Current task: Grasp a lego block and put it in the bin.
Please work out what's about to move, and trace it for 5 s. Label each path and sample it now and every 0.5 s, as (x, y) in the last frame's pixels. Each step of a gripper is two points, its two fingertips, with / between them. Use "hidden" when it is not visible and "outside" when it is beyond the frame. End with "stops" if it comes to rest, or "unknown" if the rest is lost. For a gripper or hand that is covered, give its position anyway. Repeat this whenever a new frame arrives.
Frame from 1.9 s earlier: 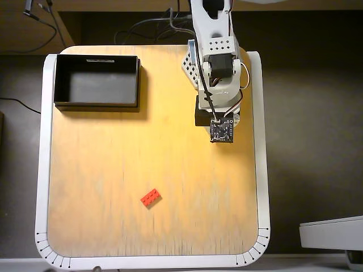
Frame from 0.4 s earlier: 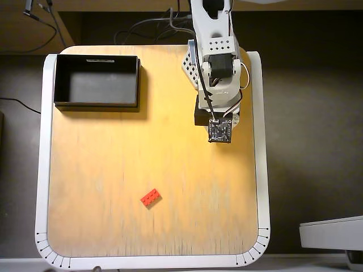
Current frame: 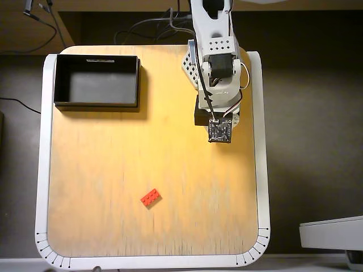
gripper: (224, 202)/(224, 202) (224, 202)/(224, 202) (218, 204)/(218, 204) (192, 212)/(192, 212) (150, 238)/(149, 236) (109, 253)/(107, 243) (99, 271)/(97, 257) outside/(90, 263) outside/(89, 267) outside/(88, 269) outside

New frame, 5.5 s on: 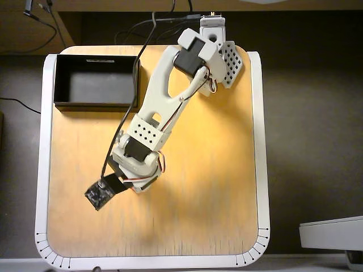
red lego block: hidden hidden hidden (102, 69) (86, 76) (89, 86) (91, 92) hidden (91, 92) stops
gripper: (74, 271)/(74, 267) (31, 214)/(33, 210) outside outside outside outside outside outside (120, 163)/(120, 163) (241, 199)/(241, 199) (248, 196)/(248, 196)

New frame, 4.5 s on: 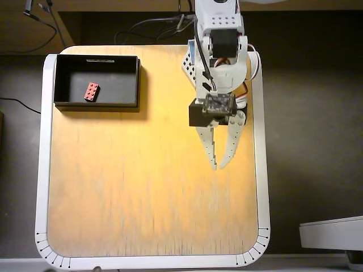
gripper: (241, 199)/(241, 199) (248, 196)/(248, 196) (242, 202)/(242, 202) (237, 203)/(237, 203) stops

